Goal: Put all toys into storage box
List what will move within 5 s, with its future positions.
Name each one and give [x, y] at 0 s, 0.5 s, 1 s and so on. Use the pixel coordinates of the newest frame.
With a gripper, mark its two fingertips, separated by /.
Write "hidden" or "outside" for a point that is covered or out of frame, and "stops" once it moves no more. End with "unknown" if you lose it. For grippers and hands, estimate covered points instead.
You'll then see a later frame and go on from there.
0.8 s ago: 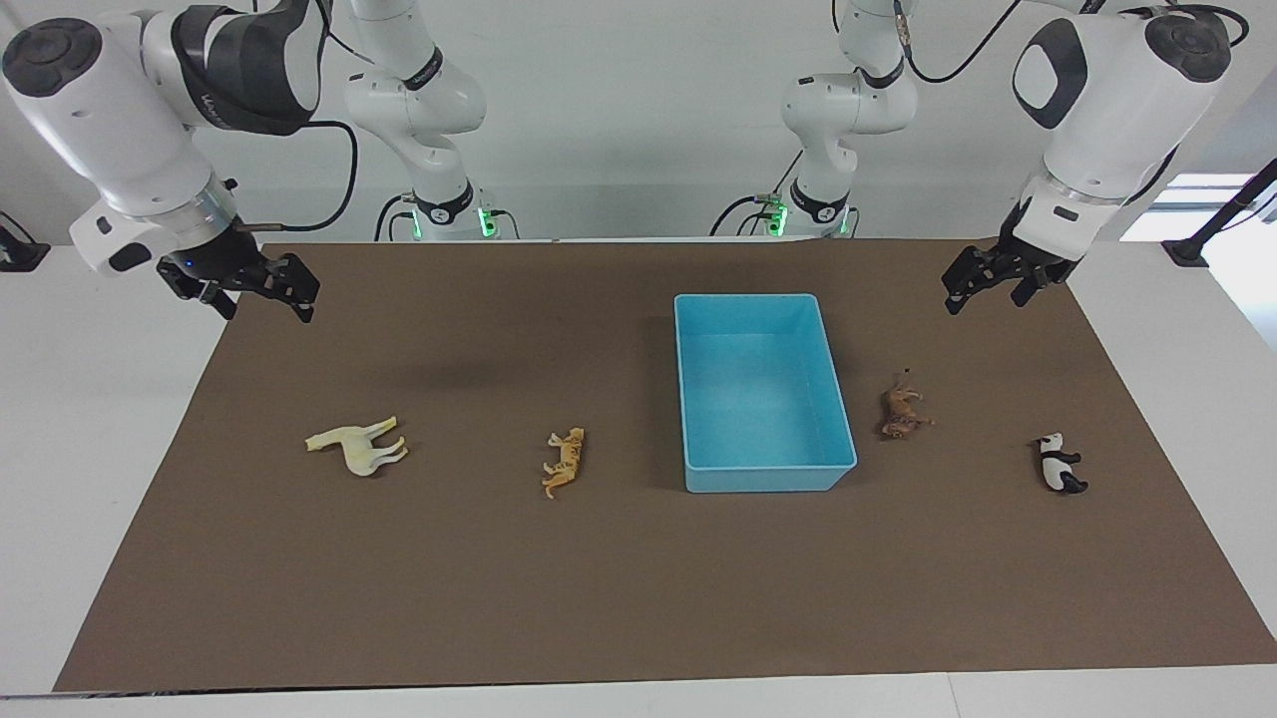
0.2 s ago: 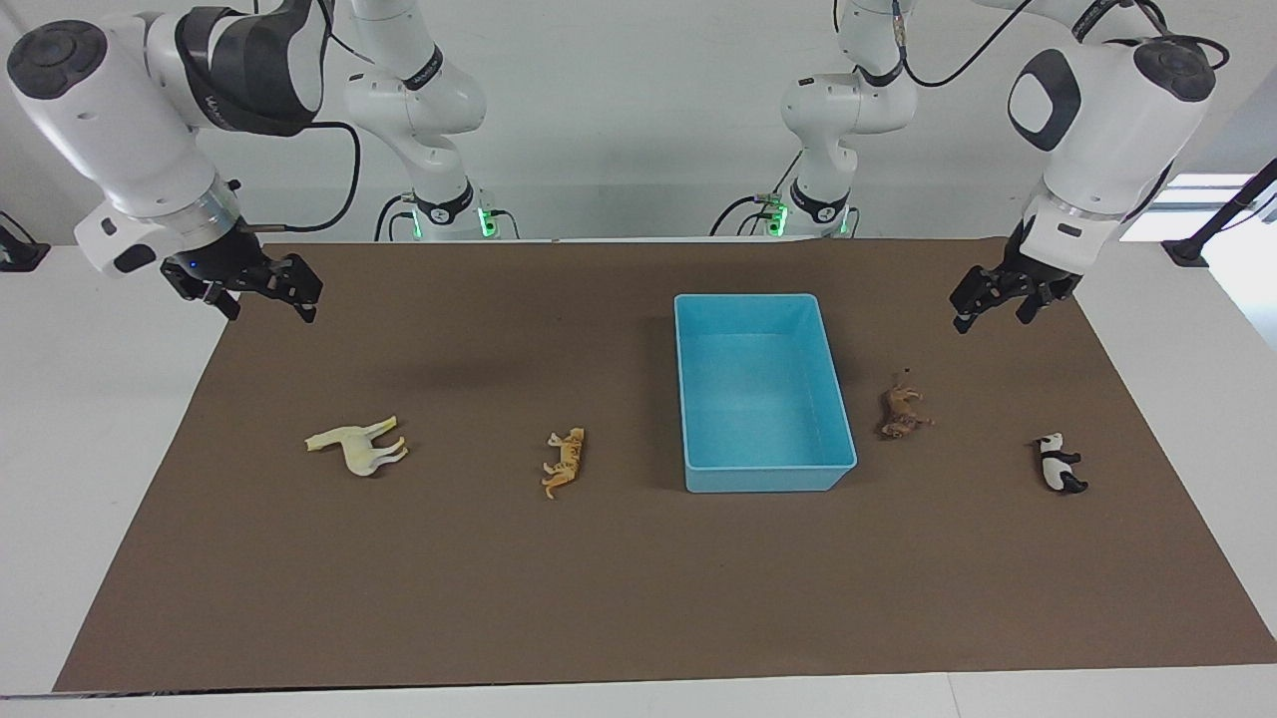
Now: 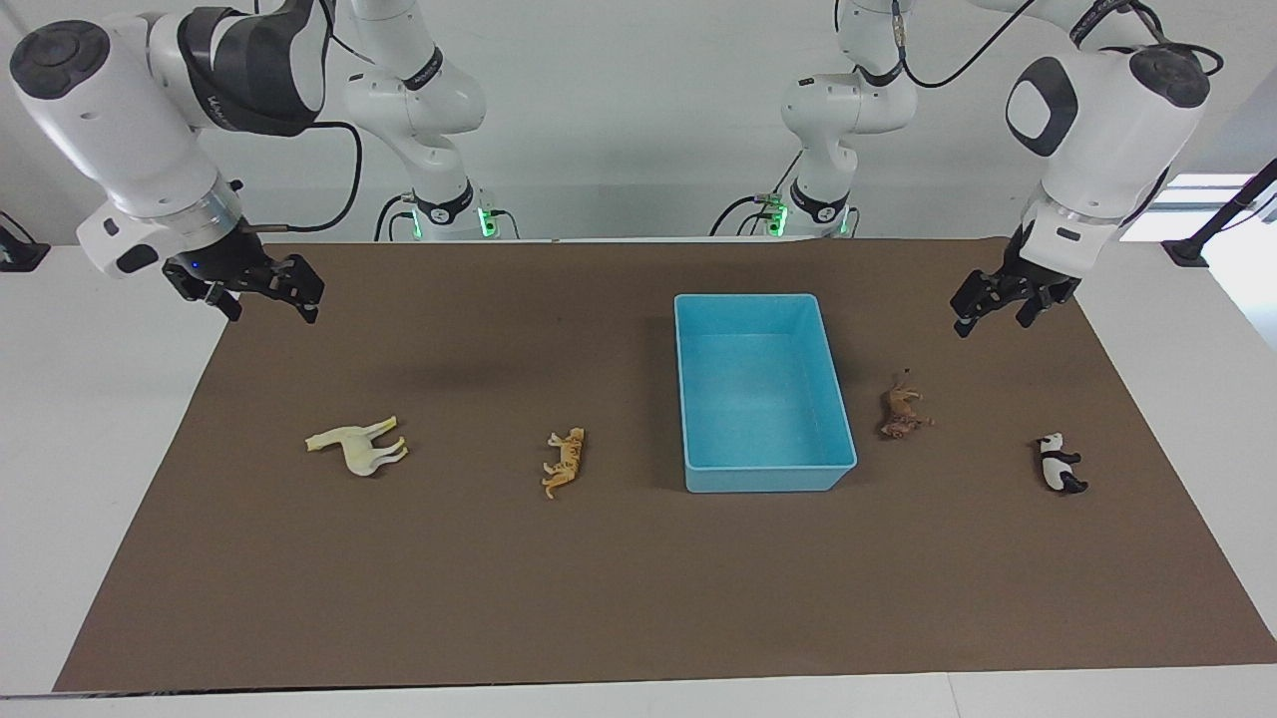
cream toy horse: [359, 447] [359, 447] [359, 447] [359, 447] [358, 449] [355, 452] [407, 442] [459, 432] [615, 384] [723, 364] [756, 361]
brown toy lion: [902, 411] [902, 411] [902, 411] [902, 411] [909, 413] [920, 407] [838, 417] [760, 431] stops
robot's left gripper: [955, 345]/[1009, 334] [894, 383]/[945, 375] [888, 404]/[937, 396] [877, 418]/[922, 412] [894, 419]/[911, 416] [904, 399]/[919, 392] [772, 399]/[790, 390] [802, 396]/[844, 371] [985, 398]/[1033, 381] [1025, 438]/[1082, 436] [1058, 463]/[1117, 463]
robot's right gripper: [255, 327]/[327, 327] [293, 425]/[361, 411] [320, 466]/[379, 438] [323, 470]/[378, 444] [332, 471]/[379, 449] [342, 467]/[369, 457] [414, 441]/[442, 437] [531, 411]/[557, 414] [683, 364]/[709, 366] [745, 339]/[786, 344] [607, 386]/[672, 390]

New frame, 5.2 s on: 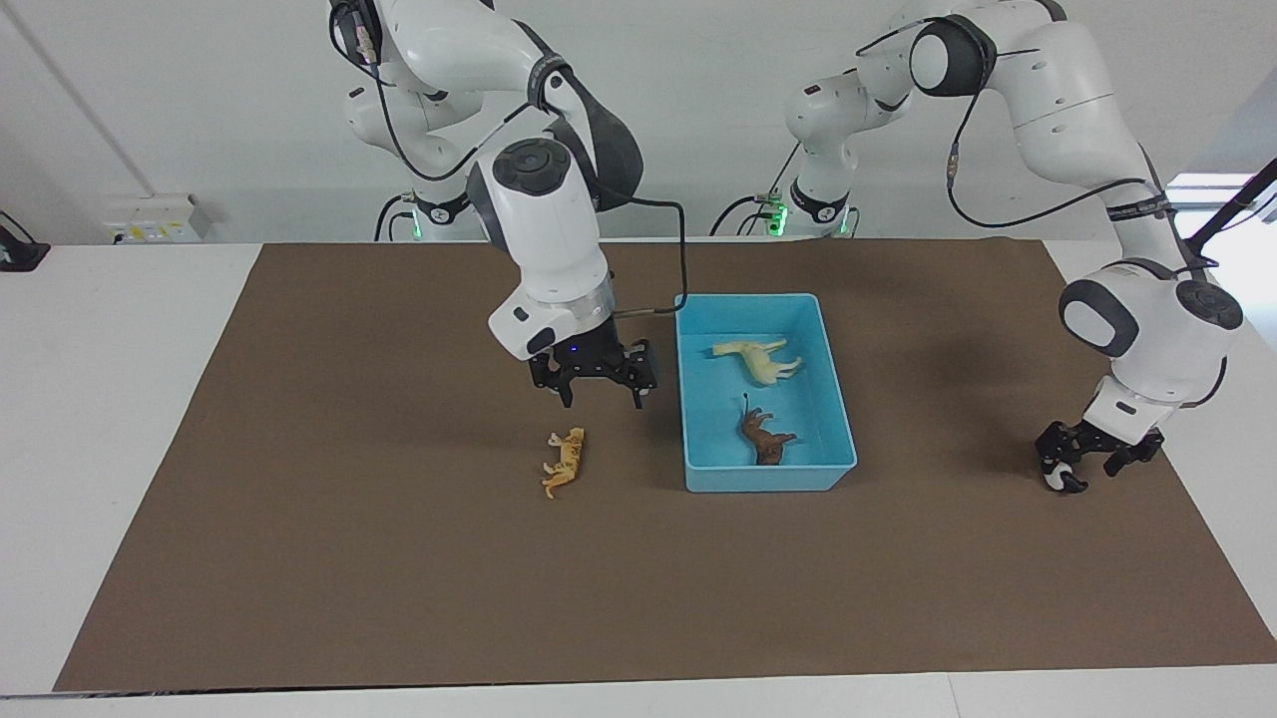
orange toy tiger: [565, 461] [565, 461] [565, 461] [565, 461] [566, 461] [579, 447] [738, 354] [762, 401] stops
black and white toy panda: [1060, 465] [1063, 464] [1062, 462] [1013, 437] [895, 373] [800, 405] stops
robot's left gripper: [1054, 467]/[1113, 468] [1041, 466]/[1092, 467] [1046, 467]/[1062, 467] [994, 449]/[997, 448] [827, 380]/[830, 379] [789, 376]/[832, 362] [887, 345]/[936, 325] [976, 302]/[1033, 290] [961, 303]/[1021, 295] stops
robot's right gripper: [574, 403]/[639, 404] [562, 415]/[623, 417] [545, 442]/[602, 441] [550, 460]/[604, 458] [561, 462]/[588, 461] [577, 443]/[597, 445] [730, 359]/[752, 361] [727, 348]/[780, 355] [550, 343]/[619, 345] [325, 377]/[397, 375] [283, 380]/[353, 380]

